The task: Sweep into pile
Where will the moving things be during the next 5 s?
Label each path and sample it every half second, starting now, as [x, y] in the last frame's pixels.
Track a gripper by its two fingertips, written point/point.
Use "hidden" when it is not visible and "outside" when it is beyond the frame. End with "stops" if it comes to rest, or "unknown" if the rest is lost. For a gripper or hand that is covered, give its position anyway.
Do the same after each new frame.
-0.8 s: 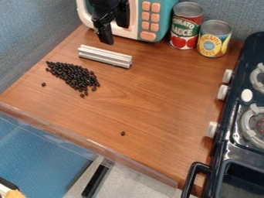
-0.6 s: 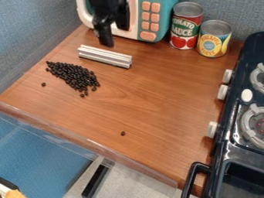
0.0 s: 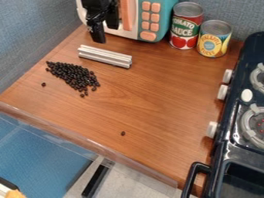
silver aluminum bar: [105, 57] [105, 57] [105, 57] [105, 57] [105, 56] [106, 56] [108, 49] [112, 33] [109, 34] [104, 39] [100, 41]
black robot gripper: [101, 43]/[114, 29] [100, 54]/[114, 40] [101, 62]/[114, 46] [102, 62]/[115, 47] [103, 62]/[113, 48] [104, 61]/[111, 50] [106, 53]/[112, 44] [111, 37]/[116, 28] [108, 37]/[113, 28] [103, 43]/[108, 33] [99, 44]/[104, 36]

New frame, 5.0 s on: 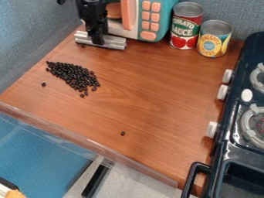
silver aluminum bar: [100, 41] [99, 43] [96, 48] [92, 57] [88, 63] [91, 61] [111, 61] [133, 63] [147, 71] [158, 81] [164, 87]
single dark bean: [83, 47] [83, 47] [79, 52] [75, 62] [72, 67] stops
black robot gripper: [99, 44]/[104, 36] [97, 47]/[102, 38] [94, 53]/[99, 44] [90, 62]/[96, 53] [86, 68]/[92, 58] [89, 65]/[95, 56] [108, 66]/[115, 56] [130, 67]/[137, 57] [142, 76]/[151, 66] [152, 86]/[163, 77] [158, 93]/[170, 83]

